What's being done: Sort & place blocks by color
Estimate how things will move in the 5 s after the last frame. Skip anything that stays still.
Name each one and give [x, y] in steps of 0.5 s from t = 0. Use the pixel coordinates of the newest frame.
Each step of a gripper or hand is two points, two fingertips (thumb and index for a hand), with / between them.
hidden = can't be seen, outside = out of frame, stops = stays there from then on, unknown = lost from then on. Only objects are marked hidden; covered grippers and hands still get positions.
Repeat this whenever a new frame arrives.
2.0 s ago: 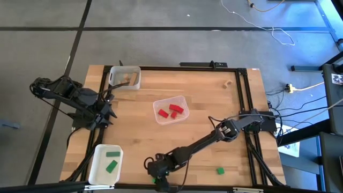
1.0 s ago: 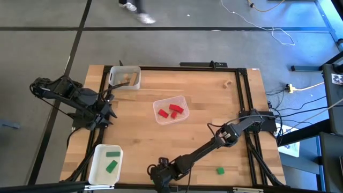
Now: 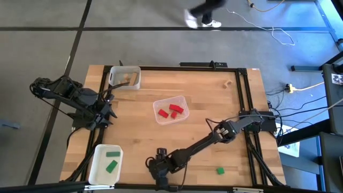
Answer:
small green block: hidden hidden hidden [131, 146] [121, 141] [121, 140] [121, 132] [120, 121] [120, 116] stops
robot's left gripper: [117, 119]/[113, 124] [117, 119]/[113, 124] [117, 119]/[113, 124] [113, 118]/[110, 124] [113, 118]/[110, 124] [113, 118]/[110, 124] [116, 115]/[112, 120] [118, 112]/[115, 117] stops
robot's right gripper: [155, 170]/[155, 161] [152, 162]/[153, 153] [146, 155]/[147, 151] [130, 150]/[131, 146] [118, 145]/[119, 140] [119, 145]/[119, 140] [118, 136]/[119, 131] [116, 123]/[118, 119] [116, 118]/[118, 114] stops

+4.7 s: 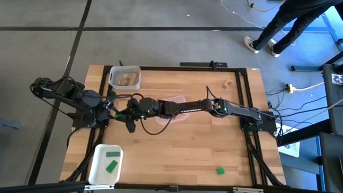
small green block: [118, 116] [118, 116] [118, 116] [118, 116] [116, 118] [110, 124] [105, 128] [105, 139] [107, 154] [109, 157] [110, 159]
robot's left gripper: [120, 114]/[116, 119] [121, 115]/[117, 120] [122, 115]/[118, 120] [121, 116]/[118, 119] [121, 117]/[118, 120] [112, 125]/[110, 127] [106, 129]/[103, 131] [104, 138]/[101, 141] [107, 157]/[105, 160] [107, 159]/[106, 162] [109, 158]/[108, 162]
robot's right gripper: [115, 118]/[117, 114] [115, 118]/[116, 114] [115, 118]/[116, 114] [115, 119]/[116, 115] [115, 120]/[116, 115] [124, 132]/[123, 127] [142, 121]/[143, 115] [157, 115]/[158, 107] [164, 114]/[165, 105] stops

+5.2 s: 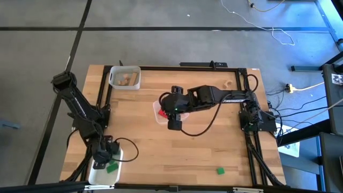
robot's left gripper: [109, 158]/[108, 162] [114, 158]/[113, 162] [125, 138]/[123, 143] [131, 117]/[131, 122] [139, 102]/[139, 107] [140, 94]/[140, 99] [140, 81]/[140, 86] [139, 76]/[139, 80] [137, 73]/[138, 78] stops
robot's right gripper: [165, 114]/[166, 106] [183, 115]/[185, 106] [192, 115]/[196, 107] [216, 99]/[223, 96] [222, 84]/[229, 84] [215, 76]/[221, 79] [220, 79]/[225, 81] [223, 81]/[228, 83] [223, 83]/[228, 85] [220, 84]/[222, 85] [218, 82]/[219, 82]

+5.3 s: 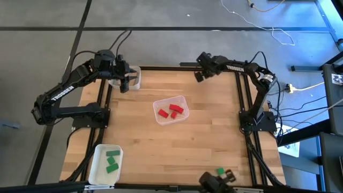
robot's left gripper: [136, 72]/[137, 76] [136, 69]/[137, 73] [140, 62]/[142, 66] [147, 60]/[148, 65] [149, 65]/[150, 70] [153, 68]/[151, 72] [154, 70]/[152, 73] [154, 71]/[153, 75] [155, 70]/[153, 73] [156, 64]/[157, 70] [159, 62]/[160, 66]
robot's right gripper: [206, 75]/[208, 75] [183, 71]/[183, 70] [165, 74]/[165, 72] [163, 75]/[163, 73] [158, 78]/[158, 76] [159, 78]/[159, 77] [159, 78]/[159, 76] [159, 78]/[159, 77] [163, 75]/[163, 73] [169, 71]/[169, 69] [168, 71]/[167, 70]

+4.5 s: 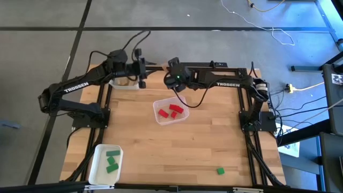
human hand: outside outside outside [119, 189]/[114, 183] [124, 189]/[119, 182] [123, 190]/[117, 184] [110, 191]/[105, 187] outside outside outside outside
robot's left gripper: [156, 64]/[157, 70] [159, 62]/[160, 66] [158, 63]/[159, 67] [157, 64]/[157, 69] [160, 70]/[159, 74] [161, 72]/[160, 76] [156, 64]/[155, 68] [151, 71]/[150, 76] [152, 72]/[152, 77] stops
robot's right gripper: [169, 71]/[169, 69] [168, 71]/[167, 70] [169, 70]/[168, 69] [169, 70]/[168, 70] [168, 72]/[167, 72] [168, 74]/[166, 73] [171, 70]/[171, 69] [168, 73]/[169, 71] [167, 75]/[168, 74] [167, 75]/[168, 74] [167, 79]/[168, 78]

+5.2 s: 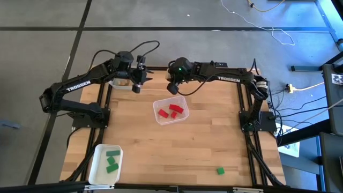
natural wooden arch block: [169, 73] [169, 74] [169, 74] [168, 75] [167, 76] [166, 76] [165, 75] [164, 75] [162, 78] [162, 79] [163, 82]
robot's left gripper: [153, 73]/[153, 78] [150, 69]/[149, 73] [148, 66]/[147, 70] [147, 63]/[146, 70] [147, 63]/[146, 70] [150, 65]/[149, 72] [153, 69]/[151, 77] [155, 73]/[154, 81] [162, 75]/[159, 82] [165, 76]/[161, 80] [165, 79]/[163, 81]
robot's right gripper: [168, 80]/[168, 78] [168, 80]/[169, 79] [169, 80]/[170, 79] [169, 79]/[170, 78] [169, 79]/[169, 78] [167, 82]/[167, 80] [165, 81]/[165, 79] [165, 80]/[165, 79] [163, 84]/[163, 82] [162, 87]/[162, 85] [162, 89]/[162, 87]

